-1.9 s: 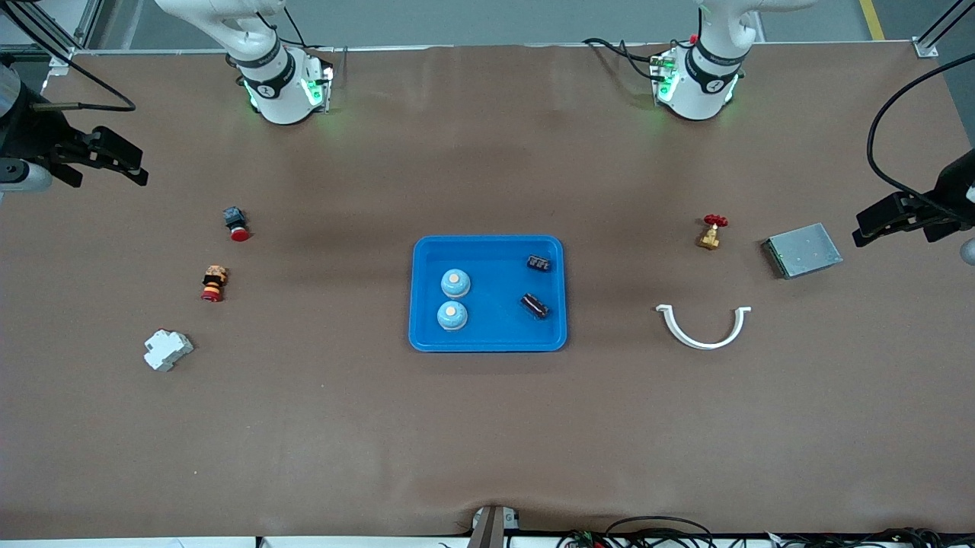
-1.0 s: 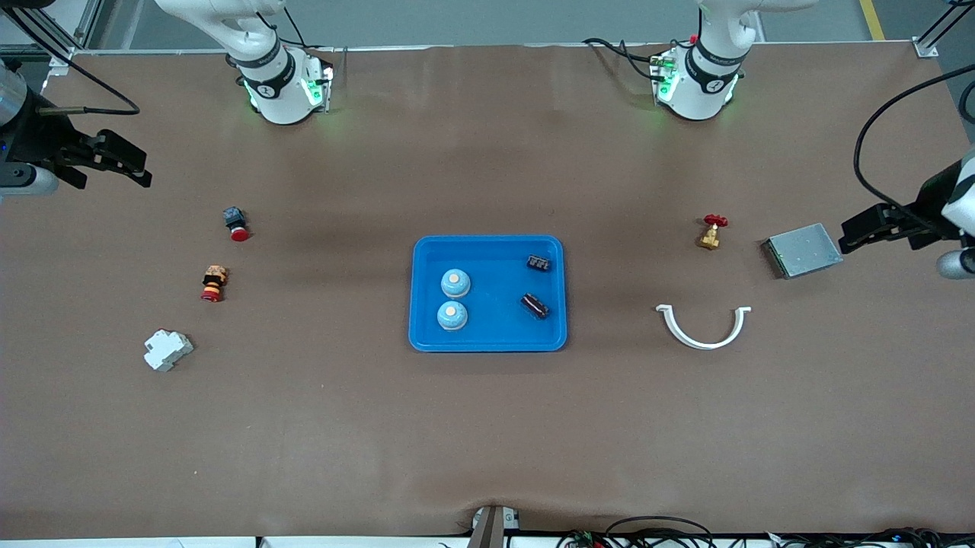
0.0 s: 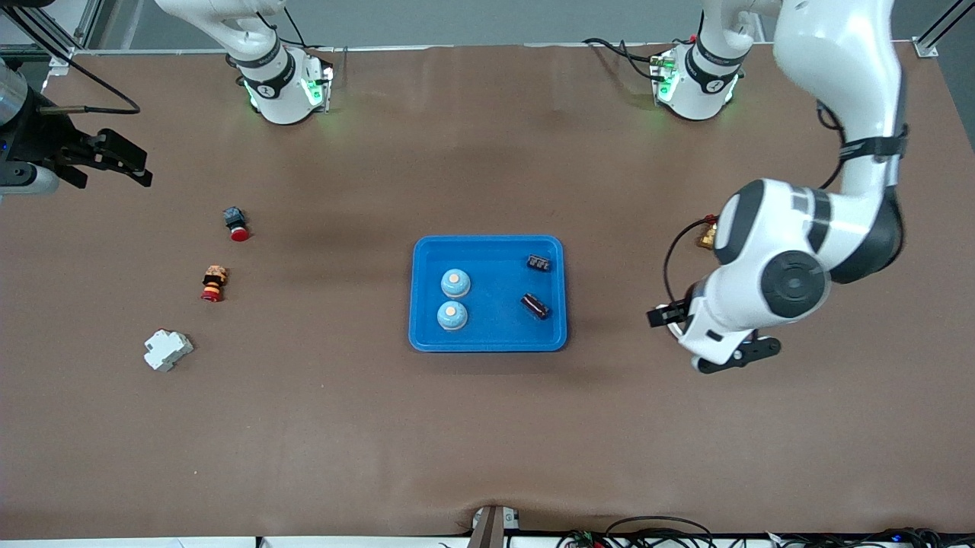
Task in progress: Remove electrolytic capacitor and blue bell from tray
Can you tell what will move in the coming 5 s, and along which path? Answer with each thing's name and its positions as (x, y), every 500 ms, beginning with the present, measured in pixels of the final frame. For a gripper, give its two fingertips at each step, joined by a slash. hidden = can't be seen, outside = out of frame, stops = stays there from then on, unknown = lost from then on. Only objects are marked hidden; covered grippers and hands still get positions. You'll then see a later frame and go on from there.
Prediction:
dark cylindrical capacitor: (535, 304) (535, 304) (535, 304) (535, 304) hidden hidden hidden hidden hidden hidden (600, 307)
robot's left gripper: (662, 316)/(709, 303) (629, 330)/(661, 297) (573, 330)/(595, 292) (534, 337)/(551, 299) (529, 339)/(546, 304) (523, 333)/(540, 298) (526, 332)/(543, 298) (529, 328)/(541, 304) (531, 324)/(537, 312) (545, 310)/(553, 297) (608, 299)/(621, 288)

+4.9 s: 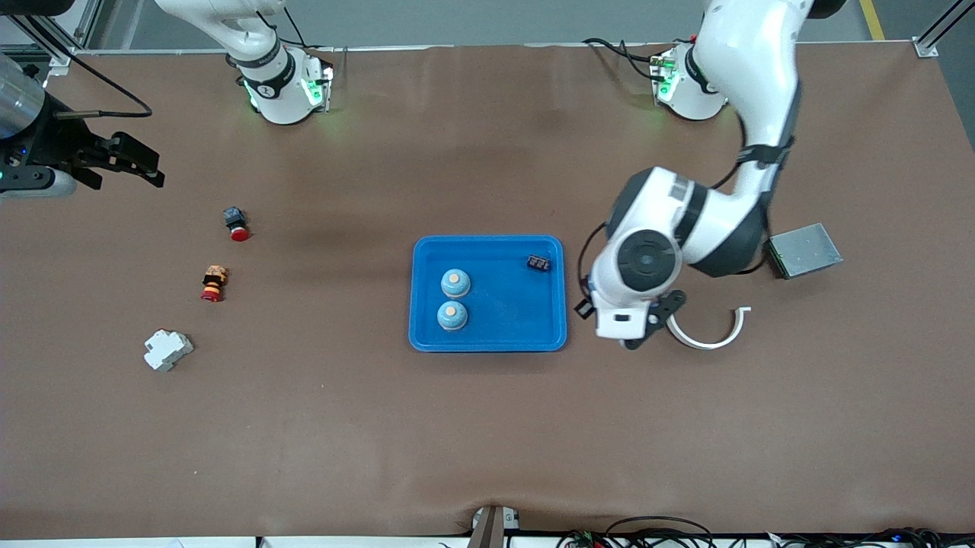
dark cylindrical capacitor: (585, 307) (667, 305) (733, 304) (714, 308) (699, 313) (695, 316) (692, 319) (692, 316) (696, 310) stops
robot's left gripper: (594, 299)/(606, 287) (682, 291)/(697, 282) (731, 303)/(747, 297) (713, 308)/(728, 302) (701, 313)/(715, 307) (696, 319)/(709, 314) (694, 319)/(708, 314) (693, 317)/(707, 313) (702, 304)/(739, 290) (713, 290)/(754, 265) (628, 289)/(660, 253)
robot's right gripper: (103, 184)/(161, 182) (103, 185)/(160, 182) (103, 185)/(161, 182) (120, 186)/(177, 184) (170, 190)/(222, 194) (274, 195)/(316, 210) (345, 215)/(381, 233) (392, 240)/(422, 260) (421, 259)/(449, 282) (434, 265)/(461, 290) (439, 262)/(466, 287)

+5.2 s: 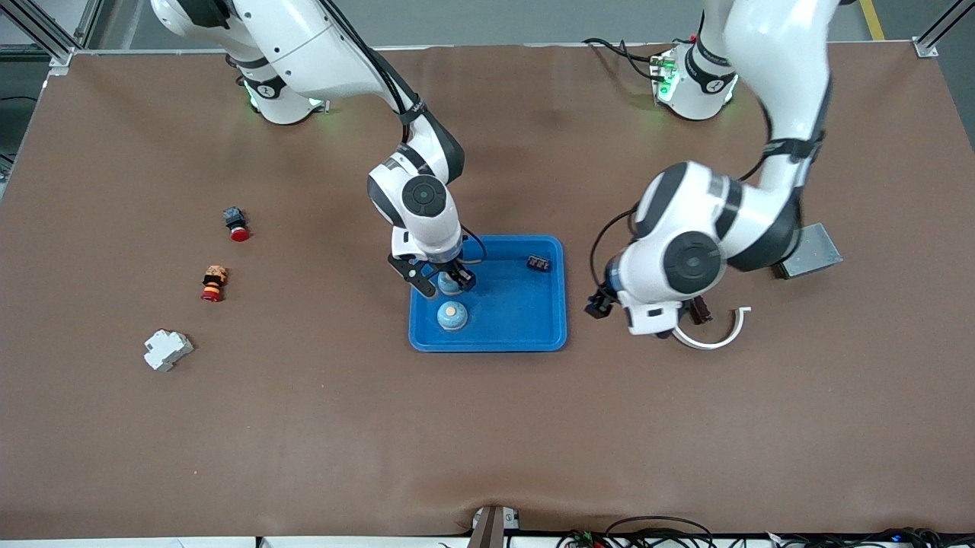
black capacitor with markings: (538, 263) (538, 263) hidden hidden hidden hidden hidden hidden hidden hidden (648, 353)
light blue bell: (451, 282) (448, 279) (418, 276) (369, 273) (335, 269) (299, 269) (262, 269) (255, 287) (239, 310) (236, 321) (235, 327)
robot's left gripper: (596, 299)/(622, 261) (559, 315)/(572, 274) (542, 309)/(552, 268) (535, 302)/(545, 263) (536, 296)/(546, 258) (535, 290)/(546, 254) (534, 291)/(545, 255) (536, 285)/(542, 265) (537, 285)/(541, 271) (565, 307)/(571, 292) (659, 342)/(668, 327)
robot's right gripper: (440, 266)/(463, 286) (442, 267)/(460, 283) (410, 262)/(433, 277) (355, 263)/(379, 275) (325, 259)/(350, 267) (285, 262)/(310, 266) (246, 263)/(271, 265) (241, 282)/(266, 283) (224, 304)/(250, 306) (216, 322)/(242, 324) (242, 332)/(280, 333)

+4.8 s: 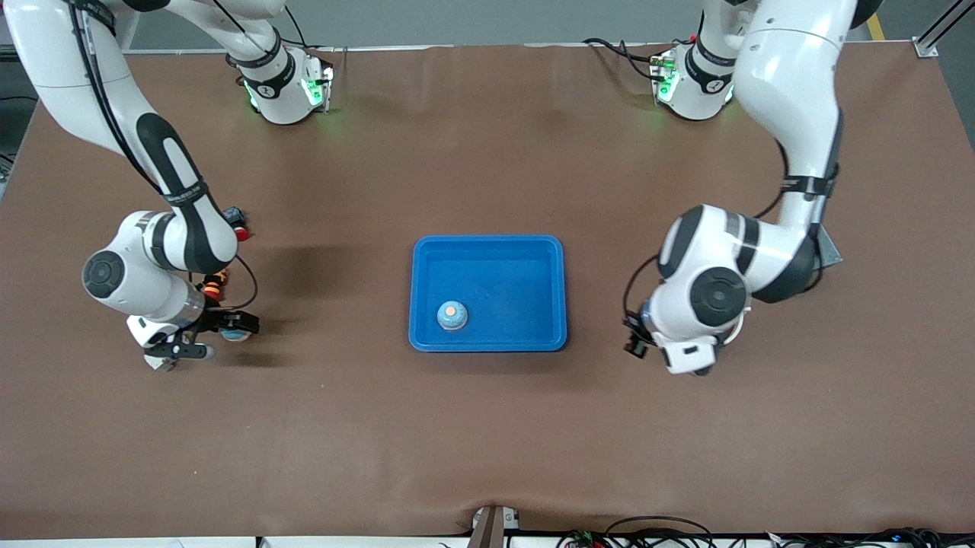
black capacitor with markings: (635, 349) (673, 361) (699, 379) (708, 392) (702, 392) (699, 390) (698, 389) (700, 390) (711, 381) (716, 374) (716, 374)
light blue bell: (235, 327) hidden hidden (271, 324) stops
light blue bell: (452, 315) (452, 315) (452, 315) (452, 315) (452, 315) (454, 314) (457, 312) (463, 308) (466, 306) (454, 307) (413, 323)
robot's left gripper: (633, 334)/(641, 318) (676, 351)/(688, 338) (694, 378)/(709, 371) (714, 394)/(729, 388) (705, 392)/(718, 386) (704, 391)/(718, 384) (703, 388)/(717, 382) (701, 390)/(723, 380) (726, 402)/(765, 387) (789, 374)/(837, 363) (828, 314)/(882, 303)
robot's right gripper: (217, 328)/(254, 330) (332, 326)/(370, 331) (418, 321)/(456, 330) (436, 316)/(474, 326) (429, 318)/(468, 327) (431, 318)/(464, 326) (446, 312)/(469, 318) (447, 303)/(483, 312) (453, 304)/(480, 311) (451, 298)/(477, 305) (384, 328)/(413, 329)

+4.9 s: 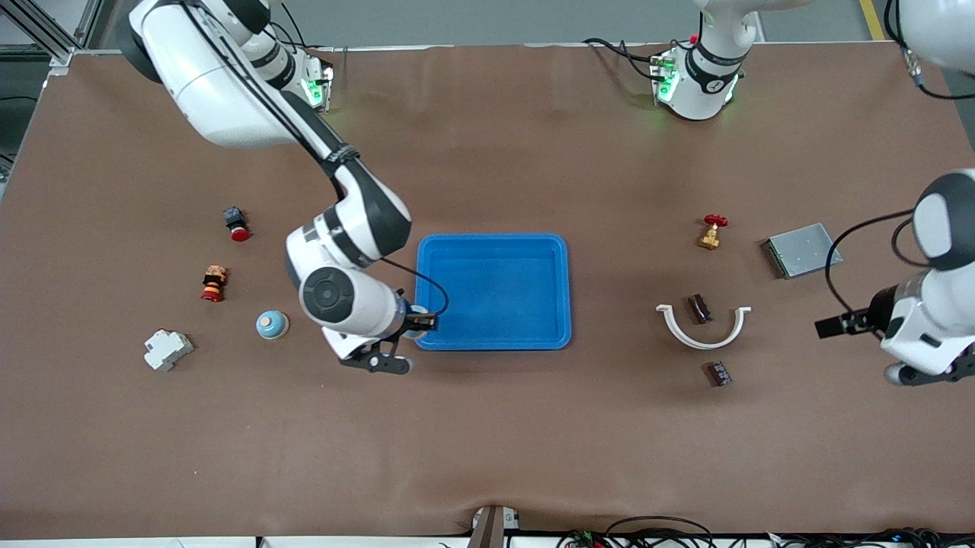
light blue bell: (413, 323) hidden hidden (343, 341) (325, 336) (321, 331) (318, 327) (316, 323) stops
robot's left gripper: (823, 329)/(876, 318) (847, 253)/(908, 243) (854, 197)/(925, 192) (868, 185)/(937, 177) (873, 194)/(938, 186) (868, 205)/(932, 197) (850, 223)/(913, 218) (853, 231)/(918, 230) (847, 237)/(910, 235) stops
robot's right gripper: (397, 323)/(426, 326) (358, 332)/(387, 332) (337, 342)/(366, 340) (329, 342)/(357, 338) (310, 339)/(338, 334) (294, 339)/(321, 333) (299, 333)/(326, 327) (302, 329)/(329, 322) (302, 326)/(329, 319) (290, 327)/(330, 317) (274, 321)/(320, 315)

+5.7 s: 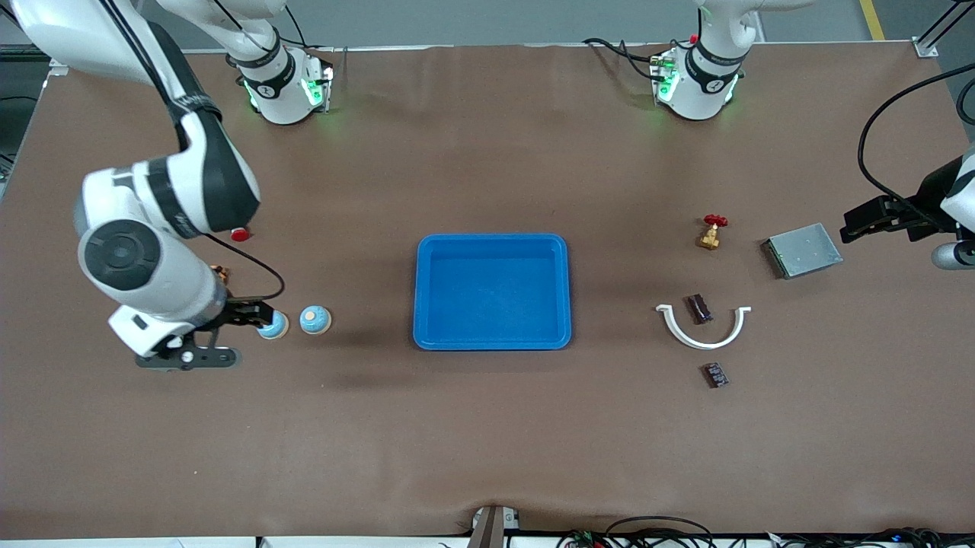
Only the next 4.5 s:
robot's right gripper: (204, 323)/(260, 323) (150, 294)/(206, 293) (117, 253)/(176, 254) (79, 245)/(138, 245) (71, 239)/(132, 239) (73, 240)/(134, 240) (72, 243)/(133, 243) (67, 241)/(127, 240) (80, 248)/(139, 246) unknown

